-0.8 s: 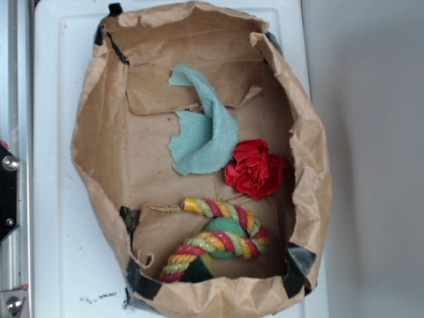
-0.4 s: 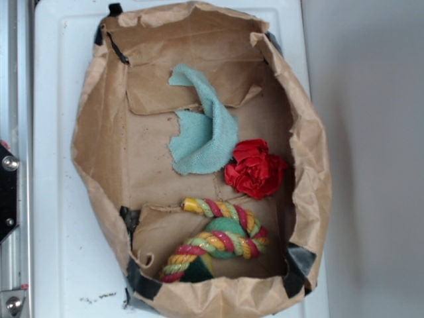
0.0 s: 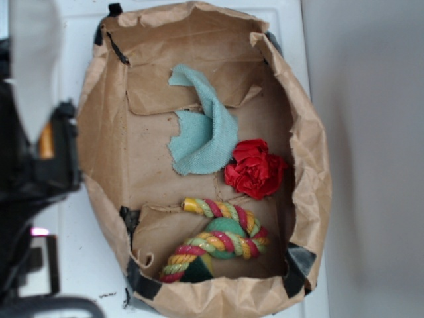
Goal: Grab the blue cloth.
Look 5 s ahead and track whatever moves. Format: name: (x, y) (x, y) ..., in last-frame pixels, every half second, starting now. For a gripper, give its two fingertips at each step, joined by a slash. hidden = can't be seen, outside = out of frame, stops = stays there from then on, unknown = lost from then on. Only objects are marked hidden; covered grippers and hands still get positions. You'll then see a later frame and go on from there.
black robot gripper: (40, 174)/(40, 232) (96, 166)/(96, 221) (151, 159)/(152, 211) (177, 151)/(187, 197) (182, 141)/(207, 180) (195, 149)/(234, 180) (189, 156)/(231, 183) (182, 156)/(226, 181) (185, 166)/(231, 189) stops

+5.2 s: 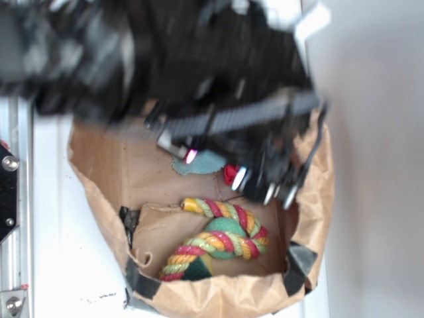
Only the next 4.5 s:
light blue cloth: (204, 129) (204, 129) (204, 129) (203, 130) (202, 132) (185, 128) (157, 120) (134, 119) (129, 144) (171, 159)
black robot gripper: (191, 156)/(238, 178) (199, 96)/(244, 116) (197, 87)/(241, 106) (198, 99)/(233, 112) (199, 111)/(225, 118) (183, 109)/(202, 114) (156, 98)/(168, 103) (134, 97)/(141, 102) (136, 134)/(138, 142) (183, 144)/(185, 153)

